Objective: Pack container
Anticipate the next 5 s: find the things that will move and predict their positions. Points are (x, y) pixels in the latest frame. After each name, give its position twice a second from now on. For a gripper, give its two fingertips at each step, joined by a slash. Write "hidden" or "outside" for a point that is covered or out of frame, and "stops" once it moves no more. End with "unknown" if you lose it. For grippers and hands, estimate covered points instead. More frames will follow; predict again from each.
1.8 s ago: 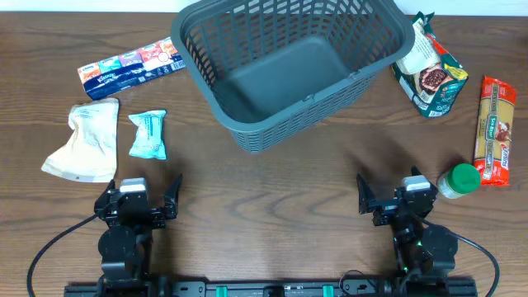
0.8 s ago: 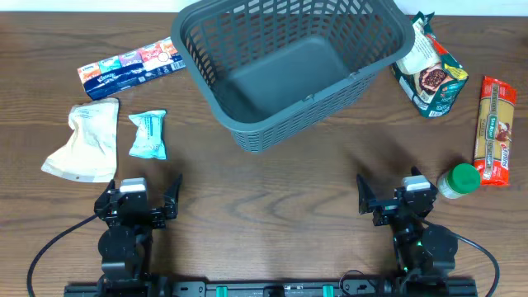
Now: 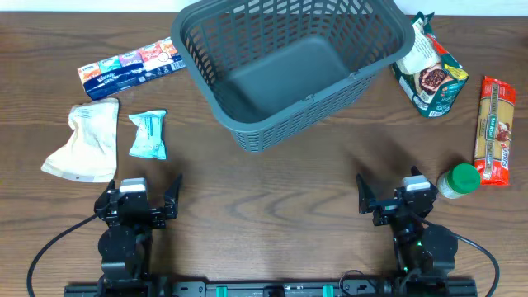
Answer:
grey plastic basket: (290, 65) (290, 65) (290, 65) (290, 65) (290, 65) (290, 65) (291, 65) (294, 66) (300, 69) (310, 73) (314, 74)
robot's right gripper: (363, 176)/(406, 170) (364, 174)/(406, 170) (375, 166)/(411, 172) (388, 142)/(428, 152) (381, 92)/(427, 87) (358, 62)/(396, 55) (364, 24)/(364, 24) (365, 52)/(365, 52) (361, 75)/(361, 75) (350, 97)/(350, 97) (346, 95)/(346, 95)

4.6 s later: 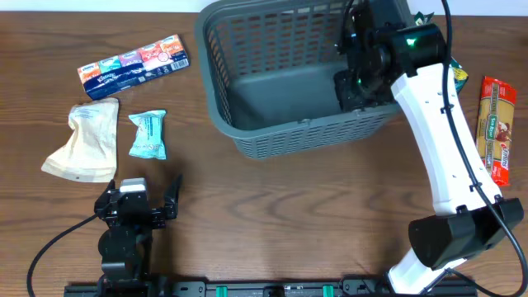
grey plastic basket: (314, 74) (314, 74) (314, 74) (309, 75) (299, 75) (291, 76) stops
robot's right gripper: (349, 102)/(349, 102) (357, 79)/(357, 79) (463, 34)/(463, 34) (435, 43)/(435, 43) (414, 56)/(414, 56) (395, 68)/(395, 68) (409, 70)/(409, 70) (469, 46)/(494, 51) (453, 50)/(505, 48) (421, 72)/(460, 67) (430, 83)/(431, 82)

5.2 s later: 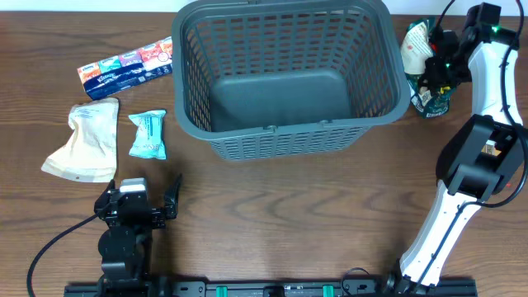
green Nescafe coffee bag: (427, 68) (450, 39) (455, 15) (412, 11) (370, 28) (352, 55) (307, 89) (296, 92) (284, 95) (280, 97) (280, 97)
robot's right gripper: (429, 82)/(431, 82) (445, 60)/(448, 60) outside outside (377, 31)/(380, 31) (368, 52)/(371, 53) (358, 34)/(394, 45) (454, 31)/(510, 55) (491, 59)/outside (483, 96)/(523, 120) (459, 139)/(493, 164)

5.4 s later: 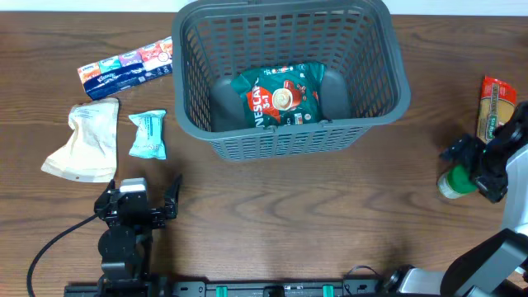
small jar with green lid: (459, 181) (459, 181) (459, 181) (459, 181) (459, 181) (457, 180) (454, 177) (470, 114) (441, 10) (348, 19) (353, 27)
robot's right gripper: (446, 160)/(478, 190) (449, 166)/(481, 199) (445, 167)/(475, 199) (445, 167)/(474, 198) (441, 169)/(465, 196) (444, 173)/(460, 190) (441, 172)/(457, 190) (464, 103)/(482, 121) outside/(447, 8) (332, 30)/(357, 31) (337, 40)/(363, 41)

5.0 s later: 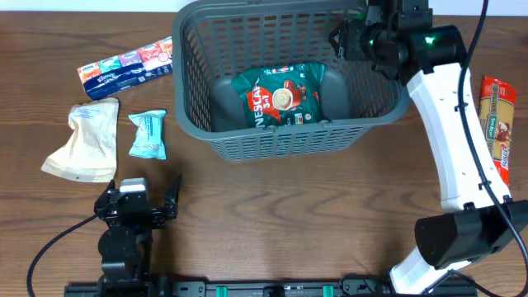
small jar with green lid: (353, 27) (341, 65) (334, 88) stops
robot's right gripper: (337, 40)/(363, 41) (333, 38)/(370, 40) (383, 14)/(436, 21) (499, 48)/outside (501, 89)/outside (508, 110)/outside (489, 120)/(521, 145) (472, 139)/(503, 162) (470, 146)/(503, 169) (480, 156)/(493, 166) (481, 157)/(488, 162)

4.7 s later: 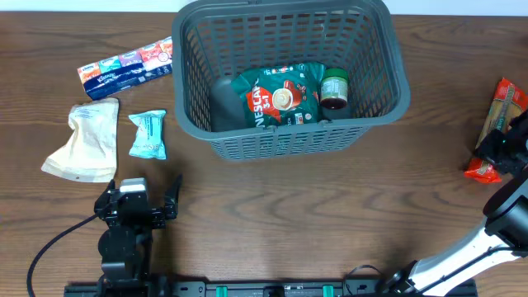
red spaghetti packet: (498, 130) (495, 127) (455, 105) (430, 94) (420, 95) (418, 95) (418, 95) (419, 93) (420, 94) (425, 71) (433, 35)
robot's right gripper: (481, 156)/(490, 163) (478, 154)/(484, 159) (476, 99)/(480, 102) (482, 26)/(482, 26) (445, 44)/(482, 64) (416, 71)/(445, 92) (403, 86)/(432, 106) (413, 96)/(423, 103) (420, 102)/(421, 103) (416, 68)/(417, 68) (431, 26)/(432, 27)

